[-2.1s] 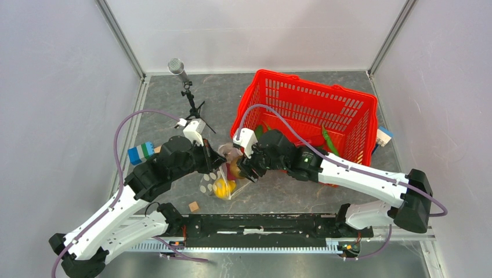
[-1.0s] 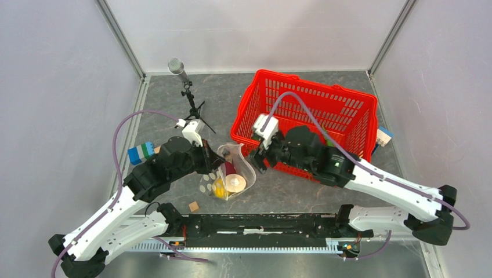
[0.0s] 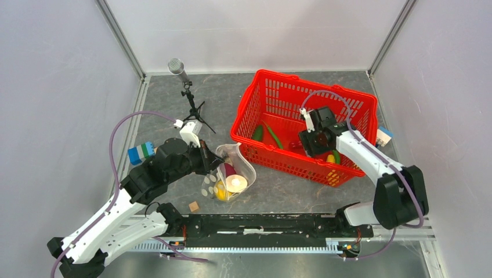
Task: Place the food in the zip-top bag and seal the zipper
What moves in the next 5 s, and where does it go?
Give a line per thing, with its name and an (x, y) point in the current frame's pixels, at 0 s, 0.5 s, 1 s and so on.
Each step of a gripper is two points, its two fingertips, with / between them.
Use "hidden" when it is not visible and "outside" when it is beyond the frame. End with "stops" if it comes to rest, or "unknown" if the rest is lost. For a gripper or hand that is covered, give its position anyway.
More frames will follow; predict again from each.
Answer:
clear zip-top bag with white dots: (230, 173) (228, 172) (228, 172) (228, 172) (227, 172) (225, 173) (223, 176) (225, 182) (225, 179) (222, 172) (221, 170)
brown and cream toy mushroom: (236, 183) (235, 182) (234, 183) (234, 183) (234, 183) (233, 183) (232, 185) (234, 190) (232, 187) (227, 182) (225, 180)
purple toy sweet potato: (230, 171) (228, 171) (228, 170) (228, 170) (228, 170) (228, 170) (228, 170) hidden hidden (217, 170) (217, 170)
slender green toy cucumber: hidden hidden (314, 134) (294, 120) (272, 142) (245, 173) (241, 183) (237, 177) (231, 173) (224, 166) (222, 164)
robot's left gripper: (223, 159)/(223, 159) (221, 158)/(221, 158) (221, 158)/(221, 158) (222, 158)/(222, 158) (223, 158)/(223, 158) (223, 158)/(223, 158) (226, 167)/(226, 167) (230, 175)/(230, 175) (228, 173)/(228, 173) (209, 159)/(209, 159) (209, 159)/(209, 159)
robot's right gripper: (309, 155)/(323, 150) (307, 162)/(314, 161) (308, 132)/(313, 131) (289, 126)/(292, 122) (263, 159)/(263, 153) (242, 182)/(243, 178) (236, 188)/(238, 185) (231, 175)/(234, 172) (223, 167)/(231, 162) (249, 133)/(263, 123) (263, 120)/(277, 119)

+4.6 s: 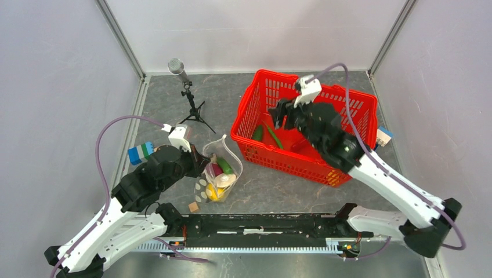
thick dark green toy cucumber: (258, 136) (258, 136) (258, 136) (258, 135) (261, 130) (270, 118) (260, 125) (236, 152) (228, 165) (226, 169) (225, 168)
robot's right gripper: (269, 109)/(285, 104) (257, 127)/(270, 127) (252, 131)/(264, 134) (255, 134)/(262, 136) (259, 117)/(266, 118) (277, 106)/(285, 105) (261, 118)/(267, 111) (227, 152)/(232, 144) (224, 161)/(229, 154) (221, 167)/(225, 159) (224, 164)/(232, 149)

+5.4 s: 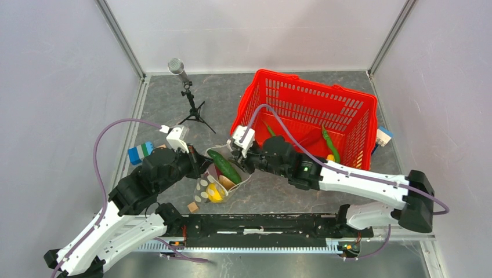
red toy chili pepper: (306, 141) (306, 141) (306, 141) (306, 141) (306, 141) (306, 141) (306, 141) (302, 124) (287, 126) (251, 152) (233, 160)
robot's right gripper: (228, 158)/(230, 154) (219, 170)/(222, 165) (258, 134)/(272, 121) (316, 142)/(335, 137) (315, 155)/(331, 152) (303, 141)/(321, 148) (304, 138)/(311, 141) (300, 122)/(306, 124) (287, 125)/(291, 121) (254, 150)/(256, 143) (231, 161)/(235, 154)

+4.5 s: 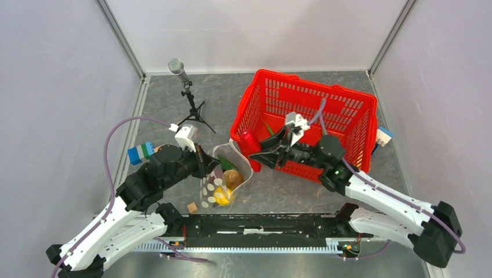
clear zip-top bag with white dots: (225, 174) (224, 176) (224, 175) (224, 175) (224, 176) (228, 187) (233, 200) (226, 200) (230, 196) stops
red plastic basket: (305, 126) (305, 126) (305, 126) (305, 126) (306, 123) (313, 107) stops
brown and cream toy mushroom: (233, 179) (232, 179) (231, 177) (231, 176) (231, 178) (236, 194) (236, 210) (228, 210) (233, 204) stops
yellow toy fruit: (222, 196) (222, 196) (221, 196) (221, 196) (220, 197) (219, 205) (220, 211) (213, 205) (217, 201) stops
purple toy sweet potato: (216, 175) (216, 175) (215, 175) (214, 175) (214, 176) (223, 185) (240, 194) (234, 193) (236, 187) stops
thick dark green toy cucumber: (228, 167) (227, 167) (226, 166) (224, 165) (225, 165) (238, 178) (253, 199) (243, 198) (244, 194) stops
red toy chili pepper: (251, 151) (233, 159) (229, 168) (224, 176) (222, 184) (226, 192) (226, 200) (221, 197) stops
thin green toy chili: (273, 135) (273, 135) (273, 135) (273, 135) (274, 132) (280, 114) stops
green toy pea pod: (331, 144) (331, 144) (331, 144) (331, 144) (331, 142) (335, 131) stops
small yellow-orange toy food: hidden (331, 160) (331, 160) (331, 160) (331, 157) (331, 145) stops
robot's left gripper: (220, 160)/(220, 160) (219, 160)/(219, 160) (218, 159)/(218, 159) (214, 158)/(214, 158) (214, 160)/(214, 160) (229, 174)/(229, 174) (230, 182)/(230, 182) (230, 179)/(230, 179) (230, 177)/(230, 177) stops
robot's right gripper: (249, 153)/(251, 146) (230, 163)/(234, 156) (225, 174)/(233, 160) (239, 156)/(241, 153) (263, 160)/(265, 159) (275, 137)/(280, 134) (271, 171)/(278, 152) (265, 200)/(263, 177) (255, 192)/(256, 177) (253, 192)/(254, 179) (252, 186)/(253, 177)

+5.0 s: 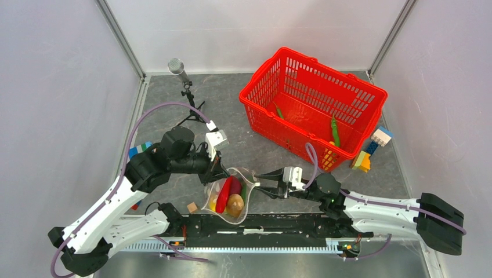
brown and cream toy mushroom: (234, 205) (233, 204) (234, 204) (233, 201) (231, 198) (231, 199) (231, 199) (231, 199) (230, 198) (230, 193) (230, 189)
robot's left gripper: (230, 175)/(230, 175) (230, 175)/(230, 175) (230, 174)/(230, 174) (225, 166)/(227, 168) (214, 149)/(227, 164) (251, 158)/(257, 178) (256, 169)/(262, 187) (252, 170)/(256, 179) (249, 172)/(249, 172) (253, 175)/(253, 175) (257, 179)/(257, 179)
robot's right gripper: (251, 186)/(253, 177) (252, 187)/(254, 179) (252, 182)/(253, 181) (256, 179)/(256, 179) (255, 175)/(255, 175) (254, 177)/(254, 177) (255, 175)/(255, 175) (256, 173)/(256, 173) (253, 182)/(256, 172) (248, 188)/(251, 169) (247, 179)/(247, 179)

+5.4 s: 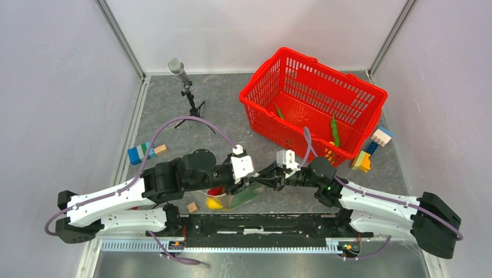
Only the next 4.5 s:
clear zip-top bag with white dots: (229, 192) (230, 191) (230, 191) (230, 191) (231, 191) (234, 191) (233, 194) (232, 194) (233, 193) (243, 178)
brown and cream toy mushroom: (229, 187) (229, 187) (228, 187) (228, 187) (228, 189) (228, 194) (226, 194) (226, 196) (227, 193) (241, 176)
yellow toy fruit: (214, 203) (215, 201) (215, 200) (215, 200) (217, 201) (221, 202) (221, 208) (221, 208) (222, 206) (235, 190)
thick dark green toy cucumber: (244, 196) (244, 195) (244, 194) (245, 194) (246, 194) (247, 193) (244, 197) (244, 196) (245, 193) (257, 177)
red toy chili pepper: (218, 188) (219, 186) (220, 185) (220, 185) (219, 186) (219, 186) (219, 187) (219, 187) (221, 186) (233, 174)
robot's left gripper: (254, 170)/(257, 182) (252, 166)/(256, 182) (256, 166)/(259, 176) (256, 162)/(259, 179) (259, 175)/(259, 175) (248, 173)/(248, 173) (237, 175)/(237, 175) (241, 177)/(241, 177) (241, 174)/(241, 174) (233, 168)/(233, 168)
robot's right gripper: (247, 177)/(247, 177) (248, 174)/(248, 174) (249, 175)/(249, 175) (249, 177)/(249, 177) (251, 177)/(251, 177) (254, 174)/(254, 174) (251, 182)/(253, 169) (243, 177)/(243, 169) (243, 172)/(243, 172) (258, 154)/(258, 154)

